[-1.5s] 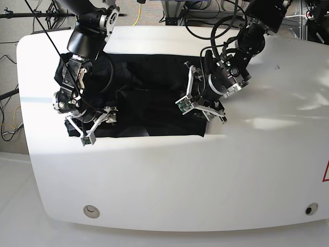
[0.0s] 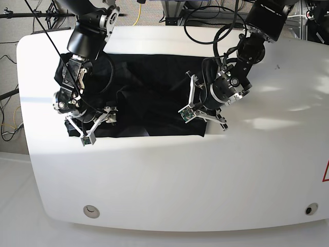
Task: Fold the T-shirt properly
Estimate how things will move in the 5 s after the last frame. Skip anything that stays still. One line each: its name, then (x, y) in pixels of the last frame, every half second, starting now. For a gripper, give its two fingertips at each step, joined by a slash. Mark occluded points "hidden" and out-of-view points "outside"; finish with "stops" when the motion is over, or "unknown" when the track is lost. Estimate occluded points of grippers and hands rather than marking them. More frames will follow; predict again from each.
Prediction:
robot's left gripper: (190, 116)/(187, 112) (190, 115)/(189, 114) (182, 121)/(181, 119) (168, 113)/(168, 112) (160, 96)/(159, 95) (154, 98)/(153, 97) (148, 97)/(147, 96) (145, 96)/(145, 95) (147, 89)/(146, 88) (140, 81)/(139, 80) (139, 75)/(138, 74)

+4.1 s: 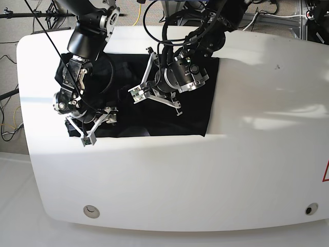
black T-shirt: (137, 95) (137, 95) (137, 95) (137, 95) (137, 95) (137, 95) (137, 95) (133, 97) (125, 102) (121, 102) (130, 104)
robot's left gripper: (147, 89)/(146, 87) (139, 77)/(139, 76) (138, 75)/(138, 74) (136, 82)/(129, 66) (128, 92)/(121, 75) (155, 102)/(147, 86) (176, 99)/(168, 84) (181, 96)/(173, 82) (175, 101)/(166, 87) (180, 102)/(171, 89) (194, 108)/(185, 95)
robot's right gripper: (118, 118)/(94, 122) (118, 118)/(94, 122) (118, 118)/(94, 122) (118, 118)/(94, 122) (118, 118)/(94, 122) (118, 118)/(94, 122) (117, 119)/(93, 123) (116, 118)/(92, 122) (105, 134)/(78, 139) (85, 128)/(58, 128) (76, 115)/(51, 114)

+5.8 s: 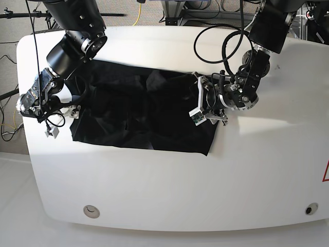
black T-shirt: (144, 107) (144, 107) (144, 107) (144, 107) (145, 107) (146, 107) (146, 107) (147, 107) (152, 110) (153, 109) (156, 114)
robot's right gripper: (82, 107)/(60, 103) (85, 117)/(68, 111) (86, 116)/(70, 109) (87, 114)/(72, 107) (103, 116)/(88, 111) (106, 116)/(91, 111) (100, 105)/(99, 105) (100, 108)/(99, 107) (115, 113)/(113, 112) (120, 116)/(119, 116) (126, 131)/(125, 131)

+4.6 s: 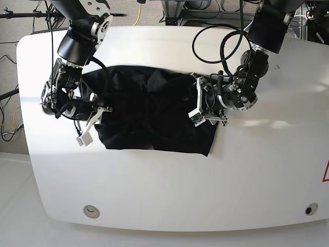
black T-shirt: (153, 109) (157, 115) (161, 118) (169, 116) (170, 114) (172, 113) (172, 113) (173, 114) (174, 115) (181, 114) (186, 113)
robot's left gripper: (195, 109)/(186, 96) (194, 109)/(184, 97) (192, 109)/(182, 97) (192, 109)/(182, 97) (191, 109)/(182, 97) (194, 108)/(185, 95) (194, 110)/(185, 97) (200, 125)/(189, 112) (207, 142)/(194, 130) (259, 152)/(243, 144) (272, 138)/(257, 130)
robot's right gripper: (118, 121)/(117, 121) (128, 132)/(126, 132) (139, 138)/(137, 138) (157, 131)/(156, 131) (168, 128)/(166, 129) (167, 128)/(165, 129) (166, 127)/(164, 128) (164, 127)/(163, 128) (164, 127)/(163, 128) (172, 125)/(170, 126) (179, 121)/(177, 122)

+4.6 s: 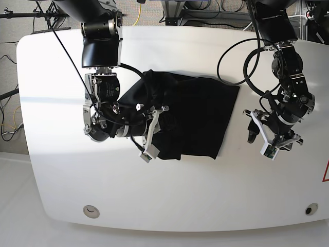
black T-shirt: (184, 113) (186, 113) (188, 113) (192, 115) (196, 117) (197, 117) (197, 116) (195, 116) (192, 115) stops
robot's left gripper: (265, 151)/(250, 143) (272, 134)/(257, 127) (271, 129)/(257, 122) (272, 129)/(257, 122) (272, 129)/(257, 122) (272, 129)/(257, 122) (272, 129)/(257, 122) (271, 129)/(257, 121) (271, 129)/(256, 121) (264, 129)/(250, 121) (265, 129)/(250, 121)
robot's right gripper: (174, 124)/(173, 125) (181, 119)/(178, 121) (197, 110)/(177, 125) (206, 116)/(186, 134) (214, 110)/(195, 131) (222, 102)/(204, 125) (222, 102)/(204, 125) (207, 141)/(184, 156) (153, 149)/(129, 156) (140, 123)/(117, 127) (147, 123)/(125, 127)

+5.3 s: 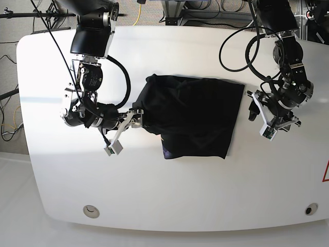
black T-shirt: (192, 115) (192, 115) (192, 115) (193, 115) (194, 115) (199, 116) (205, 114) (209, 110) stops
robot's right gripper: (151, 123)/(128, 127) (159, 119)/(137, 125) (150, 122)/(146, 123) (148, 123)/(147, 123) (158, 126)/(157, 126) (194, 118)/(193, 118) (220, 103)/(219, 104) (231, 87)/(230, 88) (239, 75)/(234, 82) (252, 78)/(236, 108) (212, 122)/(191, 140)

